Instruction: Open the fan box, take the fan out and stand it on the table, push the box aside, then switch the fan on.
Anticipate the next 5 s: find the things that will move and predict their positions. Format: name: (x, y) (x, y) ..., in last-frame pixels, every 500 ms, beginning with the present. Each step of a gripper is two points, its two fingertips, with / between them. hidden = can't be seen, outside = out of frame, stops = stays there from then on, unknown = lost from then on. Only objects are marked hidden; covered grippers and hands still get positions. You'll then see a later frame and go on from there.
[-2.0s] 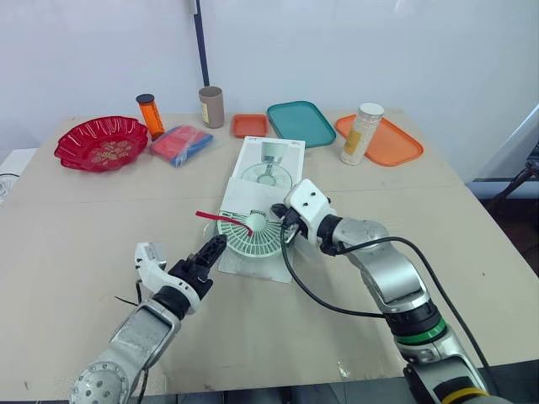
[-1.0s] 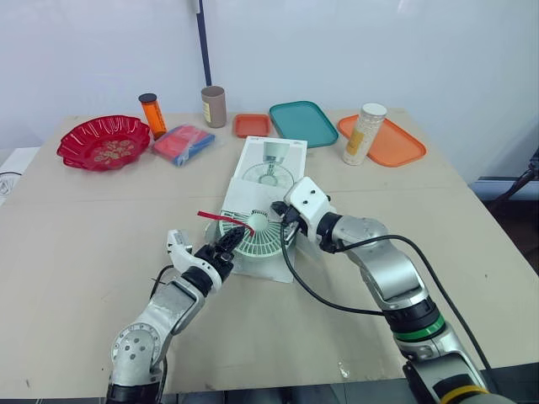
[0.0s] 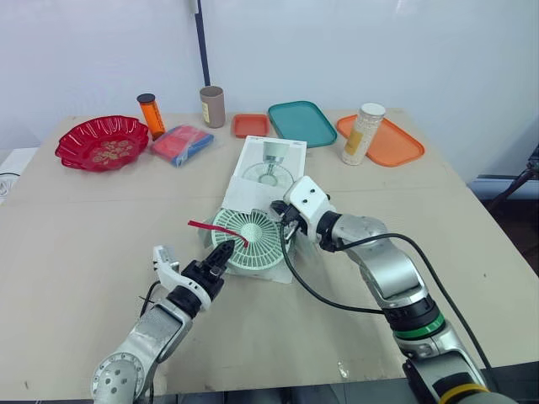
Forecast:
mint green desk fan: (253, 222) (247, 232) (240, 242) (236, 252) (234, 260) (232, 265) (230, 270) (220, 270) stops
left gripper: (233, 241)/(231, 249) (225, 251)/(222, 259) (216, 263)/(213, 271) (212, 275)/(210, 283) (211, 284)/(208, 291) (209, 290)/(206, 297) (207, 296)/(204, 303) (191, 296)/(189, 304) (174, 288)/(172, 297) (133, 289)/(131, 297) (116, 295)/(109, 299)
right gripper: (270, 204)/(275, 212) (270, 204)/(275, 212) (271, 205)/(276, 213) (270, 205)/(275, 213) (270, 205)/(275, 213) (270, 205)/(275, 213) (269, 206)/(274, 214) (269, 206)/(274, 214) (268, 205)/(273, 213) (269, 204)/(272, 210) (278, 208)/(282, 222)

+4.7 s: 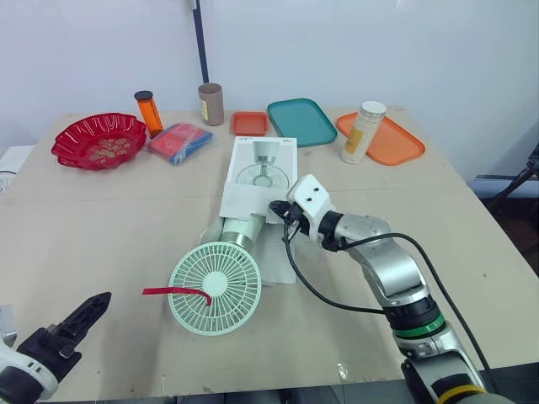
left gripper: (110, 292)/(108, 299) (120, 297)/(110, 300) (130, 301)/(111, 301) (139, 303)/(115, 292) (154, 288)/(138, 254) (172, 277)/(162, 238) (186, 273)/(184, 238) (196, 276)/(204, 246) (202, 279)/(213, 252) (206, 275)/(218, 256) (206, 275)/(218, 258)
right gripper: (269, 204)/(272, 209) (284, 211)/(289, 232) (298, 218)/(305, 254) (311, 225)/(320, 275) (311, 223)/(319, 272) (309, 220)/(316, 269) (309, 221)/(314, 269) (310, 219)/(314, 267) (311, 218)/(315, 266) (311, 220)/(316, 268) (311, 222)/(316, 271)

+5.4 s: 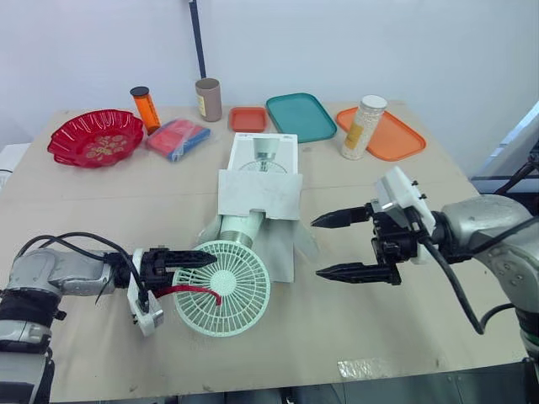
mint green desk fan: (227, 272) (228, 269) (228, 263) (220, 242) (212, 220) (183, 220) (138, 238) (90, 246) (56, 240) (62, 217) (75, 204)
left gripper: (205, 275)/(217, 258) (205, 270)/(217, 248) (205, 264)/(215, 237) (204, 251)/(201, 224) (203, 237)/(187, 211) (182, 241)/(154, 217) (143, 260)/(105, 240) (85, 268)/(48, 249) (36, 259)/(4, 241) (59, 232)/(19, 221) (78, 215)/(36, 209)
right gripper: (311, 224)/(316, 273) (313, 219)/(316, 266) (314, 214)/(315, 260) (311, 203)/(312, 251) (309, 192)/(308, 243) (303, 188)/(304, 241) (296, 190)/(298, 245) (286, 198)/(290, 254) (274, 203)/(278, 259) (258, 188)/(257, 244) (249, 179)/(244, 233)

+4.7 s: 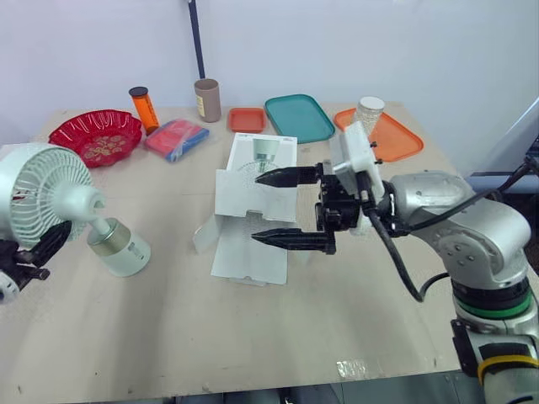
mint green desk fan: (67, 208) (82, 200) (89, 199) (85, 202) (81, 205) (78, 208) (78, 209) (78, 209) (77, 209) (72, 210) (72, 210)
left gripper: (71, 221)/(28, 214) (85, 210)/(44, 205) (96, 210)/(55, 204) (111, 222)/(57, 217) (118, 231)/(57, 227) (113, 235)/(56, 234) (107, 247)/(57, 249) (108, 280)/(63, 277) (136, 297)/(96, 277) (175, 274)/(144, 239) (193, 264)/(161, 234)
right gripper: (255, 180)/(251, 236) (243, 178)/(237, 230) (238, 170)/(230, 221) (237, 171)/(229, 222) (237, 171)/(228, 223) (236, 172)/(228, 225) (235, 174)/(228, 227) (242, 182)/(235, 234) (267, 198)/(254, 244) (292, 210)/(271, 243) (288, 206)/(270, 232)

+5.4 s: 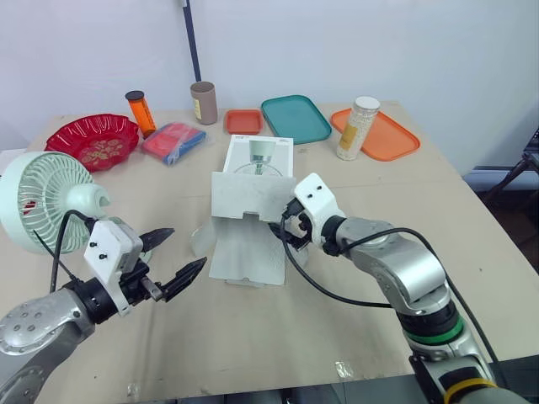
mint green desk fan: (72, 210) (72, 210) (76, 208) (77, 209) (80, 208) stops
white cardboard fan box: (253, 204) (243, 214) (274, 215) (314, 230) (363, 237) (414, 240) (433, 241) (452, 242) (463, 243) stops
left gripper: (207, 257)/(175, 230) (210, 253)/(177, 226) (221, 252)/(190, 223) (249, 254)/(223, 222) (269, 257)/(247, 222) (286, 260)/(265, 224) (282, 266)/(263, 229) (279, 272)/(261, 235) (280, 273)/(263, 235) (286, 268)/(270, 228) (289, 264)/(273, 222)
right gripper: (285, 203)/(269, 223) (278, 208)/(277, 216) (310, 210)/(309, 218) (365, 230)/(364, 238) (418, 242)/(417, 251) (470, 250)/(467, 258) (486, 253)/(482, 262) (501, 256)/(497, 265) (517, 257)/(505, 270) (532, 254)/(503, 278) (514, 251)/(484, 280)

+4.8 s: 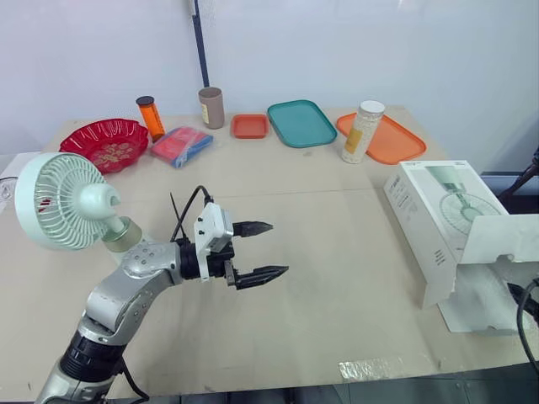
left gripper: (289, 268)/(274, 226) (288, 257)/(273, 216) (273, 271)/(254, 234) (226, 290)/(196, 267) (150, 281)/(108, 274) (55, 279)/(0, 286) (56, 240)/(0, 248) (87, 237)/(32, 238) (82, 223)/(36, 227) (74, 223)/(27, 226) (74, 221)/(29, 224)
right gripper: (537, 257)/(507, 284) (480, 242)/(449, 275) (403, 219)/(379, 255) (323, 201)/(310, 239) (284, 195)/(276, 236) (261, 191)/(254, 234) (236, 184)/(230, 231) (233, 187)/(225, 233) (232, 188)/(223, 235) (232, 189)/(222, 236) (233, 192)/(224, 238)

